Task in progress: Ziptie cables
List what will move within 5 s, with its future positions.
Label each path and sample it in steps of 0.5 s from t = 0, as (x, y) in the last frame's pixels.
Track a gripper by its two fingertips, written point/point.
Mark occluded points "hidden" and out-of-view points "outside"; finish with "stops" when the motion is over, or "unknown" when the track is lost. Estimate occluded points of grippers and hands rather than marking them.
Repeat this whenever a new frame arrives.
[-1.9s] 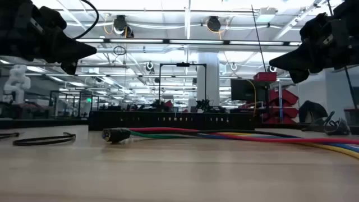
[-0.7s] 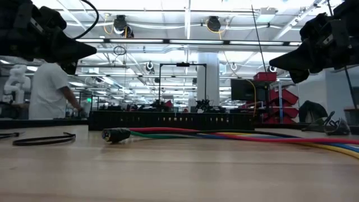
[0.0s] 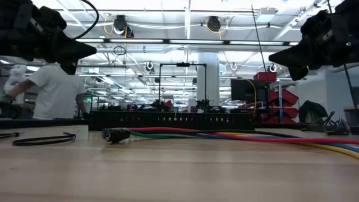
black zip tie: (46, 140) (46, 140) (46, 140) (46, 140) (46, 140) (46, 140) (49, 139) (52, 138) (60, 136) (82, 134) (107, 98)
robot's left gripper: (96, 52)/(96, 52) (101, 41)/(101, 41) (102, 47)/(102, 46) (103, 50)/(103, 50) (105, 67)/(105, 66) (86, 88)/(85, 87) (75, 108)/(75, 107) (66, 113)/(66, 112) (66, 111)/(65, 111) (67, 111)/(67, 111) (78, 93)/(77, 92)
robot's right gripper: (269, 56)/(269, 56) (271, 56)/(271, 56) (269, 60)/(269, 60) (234, 52)/(232, 55) (175, 100)/(173, 102) (148, 126)/(146, 126) (93, 84)/(99, 89) (71, 127)/(81, 128) (84, 140)/(89, 140) (93, 136)/(93, 136) (96, 81)/(96, 81)

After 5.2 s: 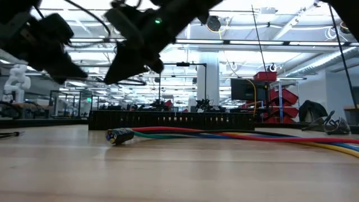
multicolored cable bundle: (234, 137) (234, 137) (234, 137) (234, 137) (234, 137) (234, 137) (234, 137) (234, 137) (233, 135) (230, 132) (227, 128)
black zip tie: (117, 81) (141, 59) (144, 58) (139, 54) (133, 58) (127, 68) (118, 88) (113, 99) (120, 100) (131, 100) (142, 100)
robot's left gripper: (87, 74)/(86, 74) (95, 42)/(95, 41) (103, 46)/(103, 46) (118, 48)/(116, 37) (128, 38)/(126, 31) (127, 35)/(127, 35) (116, 67)/(116, 67) (116, 75)/(116, 75) (121, 78)/(121, 78) (122, 81)/(122, 81) (137, 74)/(137, 74)
robot's right gripper: (107, 79)/(107, 79) (138, 52)/(138, 52) (136, 49)/(136, 49) (133, 43)/(133, 43) (128, 42)/(128, 42) (127, 40)/(127, 40) (167, 84)/(168, 84) (162, 130)/(156, 125) (162, 142)/(162, 141) (168, 121)/(168, 121) (143, 105)/(143, 105)

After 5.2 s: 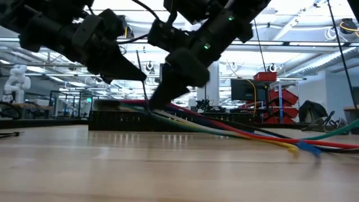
multicolored cable bundle: (225, 127) (229, 132) (231, 136) (231, 136) (231, 136) (232, 136) (228, 134) (224, 131) (224, 132) (225, 132) (230, 132)
black zip tie: (146, 100) (146, 103) (146, 106) (146, 105) (143, 102) (145, 100) (143, 89) (140, 78) (141, 78) (143, 78) (143, 74)
robot's left gripper: (146, 78)/(146, 78) (147, 82)/(147, 82) (144, 80)/(144, 80) (145, 79)/(145, 79) (136, 71)/(136, 70) (126, 75)/(125, 73) (113, 84)/(111, 83) (136, 77)/(123, 72) (149, 75)/(134, 69) (148, 68)/(139, 63) (145, 73)/(144, 72)
robot's right gripper: (148, 109)/(148, 108) (162, 86)/(165, 82) (144, 87)/(145, 88) (136, 93)/(137, 93) (137, 92)/(137, 92) (140, 93)/(140, 93) (129, 74)/(129, 74) (130, 58)/(130, 58) stops

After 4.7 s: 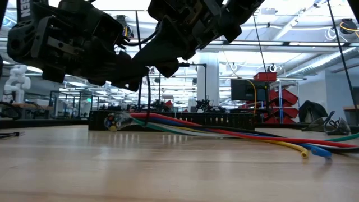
multicolored cable bundle: (225, 132) (233, 131) (234, 136) (230, 138) (218, 139) (220, 139) (220, 139) (216, 139) (210, 139) stops
black zip tie: (143, 79) (144, 70) (145, 75) (143, 81) (138, 90) (142, 76) (128, 68) (120, 70) (118, 71) (121, 74) (124, 77)
robot's left gripper: (147, 70)/(143, 68) (146, 88)/(146, 88) (141, 131)/(141, 131) (131, 140)/(131, 140) (117, 137)/(110, 136) (134, 81)/(129, 75) (127, 57)/(123, 49) (102, 38)/(96, 28) (63, 21)/(58, 14) (30, 74)/(28, 71) outside
robot's right gripper: (134, 60)/(134, 60) (130, 49)/(130, 49) (137, 28)/(137, 28) (139, 30)/(139, 30) (175, 76)/(174, 76) (213, 90)/(209, 82) (226, 88)/(221, 84) (184, 127)/(172, 121) (112, 141)/(112, 137) (103, 58)/(107, 64) (49, 86)/(61, 88)

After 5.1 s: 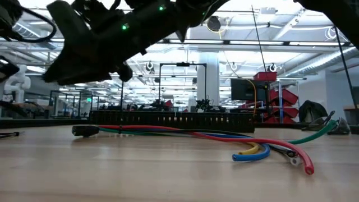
black zip tie: (8, 135) (7, 135) (7, 136) (9, 138) (23, 127) (40, 102) (62, 91) (68, 88) (68, 72) (67, 56) (76, 46)
robot's left gripper: outside (11, 129)/outside (12, 141)/outside outside (37, 111)/(37, 111) (65, 101)/(65, 101) (74, 93)/(74, 93) (81, 85)/(81, 85) (78, 77)/(78, 77) (50, 6)/(45, 3) (46, 34)/(42, 32)
robot's right gripper: (49, 80)/(61, 83) (71, 106)/(80, 106) (81, 116)/(89, 115) (85, 119)/(93, 117) (95, 79)/(100, 79) (82, 70)/(90, 73) (82, 87)/(90, 89) (86, 90)/(91, 91) (94, 95)/(94, 95) (94, 83)/(94, 83) (87, 63)/(87, 63)

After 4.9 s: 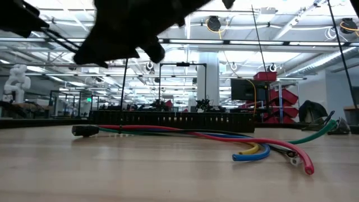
multicolored cable bundle: (209, 138) (209, 138) (209, 138) (209, 138) (209, 138) (208, 138) (205, 137) (206, 136) (196, 132) (198, 130) (194, 132)
black zip tie: (125, 77) (125, 77) (125, 77) (126, 79) (127, 81) (129, 84) (131, 89) (128, 88) (113, 83) (109, 79) (103, 82)
black zip tie: (66, 44) (113, 57) (160, 71) (214, 78) (268, 85) (313, 91) (319, 90) (306, 78) (297, 69) (299, 105) (306, 95)
robot's left gripper: (45, 26)/(41, 24) (70, 39)/(67, 36) (106, 59)/(101, 55) (151, 82)/(144, 84) (189, 116)/(181, 124) (213, 131)/(203, 142) (220, 161)/(210, 169) (217, 162)/(217, 163) (212, 114)/(212, 114) (204, 120)/(203, 120) (182, 120)/(179, 122)
robot's right gripper: (81, 62)/(81, 62) (116, 68)/(116, 68) (160, 79)/(160, 79) (229, 92)/(229, 92) (290, 107)/(290, 107) (312, 113)/(312, 113) (339, 112)/(339, 112) (333, 85)/(333, 85) (299, 98)/(299, 98) (288, 115)/(288, 115) (302, 104)/(302, 104)

